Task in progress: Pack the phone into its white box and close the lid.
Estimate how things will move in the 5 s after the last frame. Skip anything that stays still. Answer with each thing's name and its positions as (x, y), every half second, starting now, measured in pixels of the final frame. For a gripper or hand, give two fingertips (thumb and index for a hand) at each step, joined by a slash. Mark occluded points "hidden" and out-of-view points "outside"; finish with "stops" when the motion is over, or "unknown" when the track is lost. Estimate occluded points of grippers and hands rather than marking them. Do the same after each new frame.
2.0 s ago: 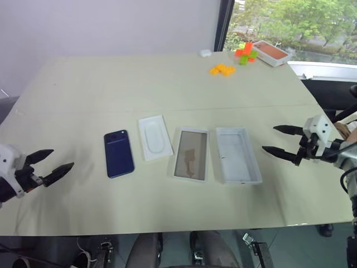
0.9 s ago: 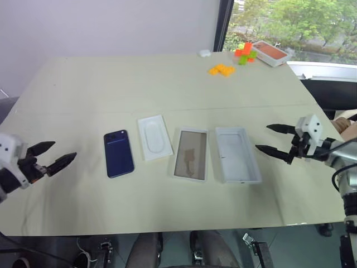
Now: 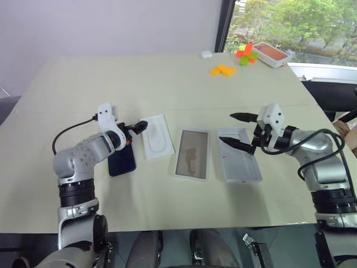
white insert tray: (157, 137) (157, 137) (160, 137) (157, 133) (183, 134) (190, 144) (189, 150) (186, 151) (188, 151) stops
left gripper: (139, 126)/(147, 122) (146, 133)/(155, 128) (148, 141)/(153, 138) (146, 135)/(148, 132) (171, 132)/(173, 130) (179, 134)/(183, 130) (180, 131)/(186, 125) (153, 120)/(160, 117) (126, 118)/(141, 124) (123, 116)/(138, 125) (121, 114)/(137, 123)
right gripper: (229, 115)/(219, 137) (229, 114)/(218, 136) (226, 112)/(215, 134) (226, 112)/(215, 134) (236, 129)/(230, 151) (236, 131)/(230, 154) (233, 127)/(225, 150) (216, 120)/(207, 142) (197, 139)/(194, 144) (194, 146)/(192, 147) (192, 142)/(191, 144)

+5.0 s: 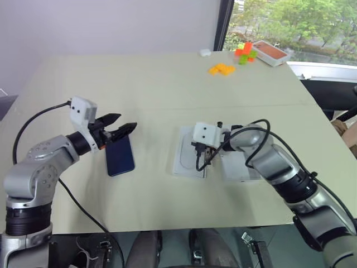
left gripper: (121, 114)/(137, 123) (120, 112)/(137, 121) (123, 113)/(139, 121) (122, 113)/(138, 121) (121, 112)/(138, 120) (121, 111)/(137, 119) (120, 112)/(136, 119) (115, 114)/(132, 122) (107, 131)/(120, 135) (99, 149)/(108, 147) (99, 156)/(105, 151)
right gripper: (192, 142)/(191, 144) (194, 143)/(192, 145) (195, 144)/(194, 146) (191, 145)/(190, 147) (192, 147)/(190, 149) (192, 150)/(191, 152) (192, 146)/(191, 147) (181, 125)/(179, 127) (169, 126)/(167, 128) (156, 129)/(154, 131) (144, 136)/(142, 137)
human hand: outside outside outside outside outside outside outside outside outside (341, 135)/(336, 132) (350, 118)/(337, 121)

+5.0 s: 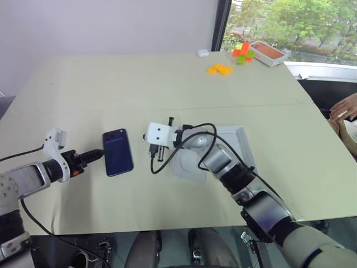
dark blue phone: (120, 152) (120, 152) (120, 152) (124, 150) (131, 148) (135, 148) (135, 148) (137, 150) (134, 147) (128, 140) (129, 140)
left gripper: (99, 156)/(105, 151) (103, 153)/(109, 148) (109, 149)/(116, 143) (115, 148)/(124, 142) (124, 150)/(133, 145) (128, 149)/(137, 144) (130, 152)/(138, 147) (136, 156)/(141, 153) (133, 155)/(136, 153) (130, 148)/(133, 145) (131, 148)/(134, 145)
right gripper: (144, 136)/(142, 137) (139, 139)/(138, 140) (136, 143)/(135, 145) (137, 143)/(136, 145) (144, 143)/(143, 145) (146, 142)/(145, 144) (147, 142)/(146, 143) (147, 142)/(146, 143) (150, 141)/(149, 143) (165, 141)/(163, 144) (177, 157)/(177, 164)
human hand: (350, 118)/(337, 121) (336, 126)/(329, 125) (336, 130)/(330, 128) (337, 129)/(330, 127) (337, 126)/(331, 125) outside outside outside outside outside outside

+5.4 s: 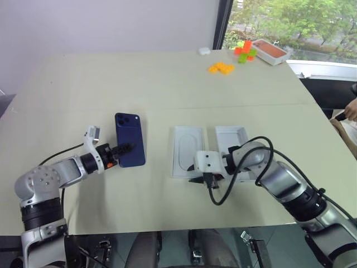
dark blue phone: (130, 140) (132, 132) (140, 121) (156, 126) (167, 138) (163, 138) (162, 139) (163, 139) (163, 139) (168, 140) (175, 143)
white insert tray: (189, 151) (175, 145) (165, 139) (168, 138) (167, 139) (164, 139) hidden hidden hidden hidden hidden
white box base with brown interior: (189, 152) (175, 146) (165, 140) (168, 140) (167, 140) (164, 141) (163, 141) (163, 141) (163, 141) (168, 142) (176, 145)
left gripper: (132, 148)/(136, 145) (134, 141)/(137, 138) (140, 130)/(143, 127) (158, 134)/(162, 132) (167, 143)/(171, 140) (163, 140)/(169, 136) (151, 133)/(157, 130) (136, 130)/(143, 128) (138, 136)/(141, 134) (151, 142)/(152, 141) (159, 147)/(160, 146)
right gripper: (187, 170)/(188, 181) (176, 162)/(176, 171) (165, 155)/(162, 168) (182, 141)/(179, 160) (194, 127)/(189, 144) (193, 126)/(187, 143) (189, 125)/(184, 142) (183, 123)/(177, 140) (186, 131)/(184, 136) (186, 138)/(185, 140) (191, 142)/(189, 144)
human hand: (354, 120)/(349, 118) (347, 122)/(340, 121) (344, 122)/(336, 122) (350, 125)/(342, 123) stops

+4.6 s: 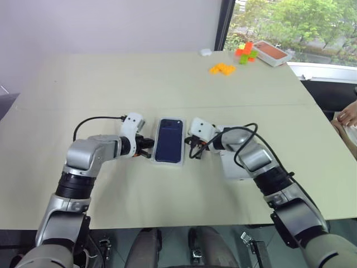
dark blue phone: (169, 141) (177, 144) (176, 144) (177, 144) (181, 145) (187, 148) (194, 150) stops
white box base with brown interior: (169, 142) (177, 145) (176, 145) (178, 145) (181, 146) (188, 149) (194, 151) stops
left gripper: (153, 143)/(155, 142) (160, 148)/(162, 147) (157, 142)/(159, 142) (148, 137)/(151, 137) (165, 145)/(166, 144) (171, 146)/(173, 146) (176, 147)/(178, 147) (144, 122)/(159, 132) (136, 120)/(151, 130) (135, 119)/(152, 128) (135, 118)/(152, 127)
right gripper: (185, 139)/(184, 141) (192, 142)/(191, 145) (192, 142)/(191, 143) (195, 136)/(194, 138) (197, 146)/(196, 147) (204, 149)/(202, 150) (210, 150)/(208, 151) (214, 121)/(204, 139) (225, 133)/(208, 143) (227, 142)/(210, 148) (226, 142)/(214, 146)

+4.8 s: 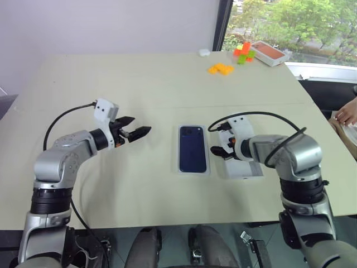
white box lid: (240, 152) (240, 142) (223, 118) (192, 104) (174, 115) (165, 134) (164, 141) (167, 141) (174, 143) (182, 147) (186, 148)
left gripper: (135, 118)/(152, 127) (135, 117)/(152, 126) (133, 114)/(150, 122) (131, 109)/(148, 116) (130, 107)/(147, 114) (131, 112)/(148, 118) (137, 121)/(146, 125) (153, 133)/(156, 134) (165, 138)/(167, 139) (171, 137)/(173, 138) (165, 142)/(167, 142)
right gripper: (226, 144)/(210, 149) (226, 139)/(219, 141) (212, 113)/(210, 114) (187, 93)/(184, 91) (170, 102)/(168, 99) (162, 119)/(159, 117) (161, 127)/(158, 124) (167, 131)/(163, 126) (182, 126)/(174, 124) (202, 115)/(189, 121) (210, 114)/(201, 120)
human hand: (347, 124)/(340, 123) (347, 124)/(340, 123) (346, 123)/(338, 122) (345, 121)/(338, 120) (344, 119)/(336, 118) (342, 119)/(335, 117) (342, 119)/(335, 118) (343, 119)/(335, 118) (343, 119)/(336, 118) (345, 120)/(337, 119) (347, 122)/(340, 121)

